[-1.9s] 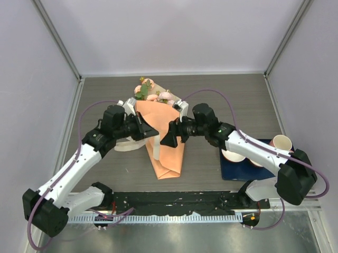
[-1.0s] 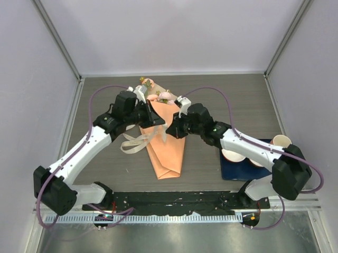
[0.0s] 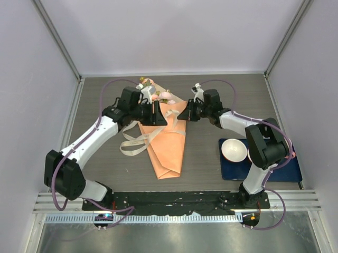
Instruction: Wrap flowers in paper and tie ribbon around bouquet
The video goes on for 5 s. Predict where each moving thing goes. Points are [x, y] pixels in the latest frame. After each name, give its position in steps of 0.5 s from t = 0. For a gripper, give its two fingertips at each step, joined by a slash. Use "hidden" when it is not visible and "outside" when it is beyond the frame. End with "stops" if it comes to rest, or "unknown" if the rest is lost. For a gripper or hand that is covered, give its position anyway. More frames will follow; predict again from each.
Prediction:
robot's left gripper: [161, 123]/[167, 123] [167, 132]/[172, 138] [169, 132]/[170, 134] [170, 134]/[170, 134] [169, 131]/[169, 131] [169, 133]/[169, 133] [169, 127]/[169, 127] [171, 128]/[171, 128] [169, 127]/[169, 127] [171, 129]/[171, 129] [173, 128]/[173, 129]
robot's right gripper: [178, 118]/[178, 118] [177, 116]/[177, 116] [177, 117]/[177, 117] [176, 118]/[176, 118] [175, 131]/[175, 131] [181, 130]/[188, 132] [174, 134]/[182, 134] [173, 131]/[181, 131] [171, 129]/[180, 128] [173, 135]/[181, 135] [179, 136]/[180, 136]

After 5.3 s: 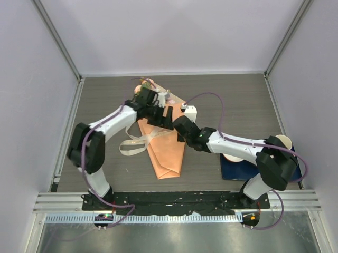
peach paper-wrapped flower bouquet: [162, 126] [162, 126] [162, 126] [161, 126] [161, 126] [161, 125] [162, 125] [165, 128] [169, 131] stops
cream ribbon: [146, 138] [147, 138] [148, 138] [153, 136] [158, 134] [163, 134] [168, 137] [172, 141] [171, 145] stops
robot's left gripper: [162, 125]/[173, 128] [125, 129]/[139, 125] [124, 136]/[133, 135] [124, 129]/[124, 129] [110, 134]/[110, 134] [83, 149]/[83, 149] [68, 155]/[68, 155] [62, 163]/[62, 163] [64, 154]/[64, 154] [89, 138]/[95, 127] [137, 161]/[146, 146]
robot's right gripper: [181, 133]/[181, 133] [182, 137]/[182, 137] [183, 136]/[183, 136] [194, 128]/[194, 128] [229, 123]/[229, 123] [257, 122]/[257, 122] [278, 120]/[278, 120] [286, 119]/[286, 119] [283, 112]/[283, 112] [246, 93]/[258, 104] [203, 128]/[216, 139]

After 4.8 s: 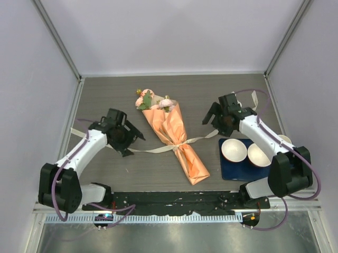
cream ribbon: [171, 147] [171, 147] [171, 147] [171, 146] [173, 145] [175, 143] [178, 142] [180, 142] [180, 142] [178, 143] [170, 146]
robot's left gripper: [133, 152]/[143, 139] [139, 163]/[145, 150] [137, 159]/[140, 150] [136, 148]/[136, 148] [144, 138]/[144, 138] [176, 143]/[176, 143] [173, 150]/[173, 150] [179, 149]/[179, 149] [181, 150]/[181, 150] [180, 151]/[180, 151] [170, 161]/[170, 161]
robot's right gripper: [204, 123]/[219, 132] [202, 130]/[213, 143] [205, 133]/[213, 145] [211, 136]/[211, 136] [201, 126]/[201, 126] [182, 131]/[182, 131] [162, 130]/[170, 131] [204, 120]/[218, 128] [202, 130]/[212, 135] [204, 126]/[204, 126] [152, 119]/[152, 119]

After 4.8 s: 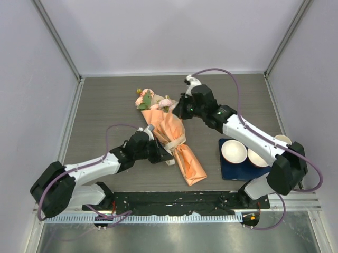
cream ribbon: [174, 146] [163, 147] [164, 148] [165, 151] [167, 149] [167, 148] [167, 148] [167, 148] [165, 149] [161, 150] [165, 148]
robot's left gripper: [173, 157]/[173, 157] [171, 171]/[171, 171] [173, 166]/[173, 166] [178, 155]/[178, 155] [171, 152]/[171, 152] [166, 152]/[166, 152] [162, 152]/[162, 152] [162, 153]/[162, 153] [161, 153]/[161, 153] [162, 148]/[162, 148] [160, 135]/[160, 135]
robot's right gripper: [173, 112]/[173, 112] [142, 142]/[142, 142] [148, 154]/[153, 152] [174, 128]/[186, 125] [155, 176]/[162, 164] [146, 174]/[150, 162] [144, 167]/[148, 156] [145, 164]/[147, 159] [143, 161]/[143, 161] [169, 149]/[169, 149] [197, 140]/[197, 140]

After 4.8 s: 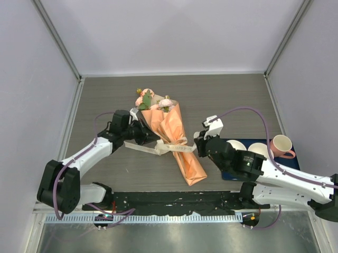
cream ribbon: [164, 148] [168, 146] [171, 146] [173, 148] [173, 149] [172, 149] [172, 149] [172, 149] [171, 149] [170, 151] [170, 152]
robot's left gripper: [159, 138]/[159, 138] [166, 131]/[166, 131] [172, 128]/[172, 128] [168, 136]/[168, 136] [167, 139]/[167, 139] [166, 141]/[166, 141] [166, 142]/[166, 142] [166, 142]/[166, 142] [166, 149]/[166, 149] [158, 162]/[163, 158] [166, 143]/[170, 143]
robot's right gripper: [195, 139]/[195, 139] [201, 136]/[201, 136] [226, 136]/[226, 136] [216, 129]/[230, 129] [189, 142]/[199, 143] [184, 143]/[188, 147] [183, 146]/[187, 150] [183, 146]/[184, 148] [181, 145]/[181, 145] stops

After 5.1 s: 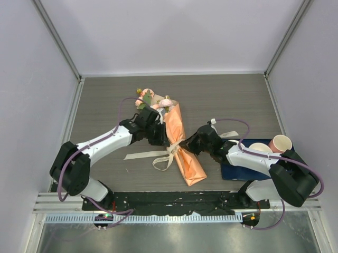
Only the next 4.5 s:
robot's left gripper: [168, 145]/[169, 144] [168, 145]/[169, 145] [173, 146]/[174, 146] [178, 146]/[179, 146] [175, 144]/[177, 144] [171, 144]/[172, 144] [173, 147]/[174, 147] [177, 147]/[178, 147] stops

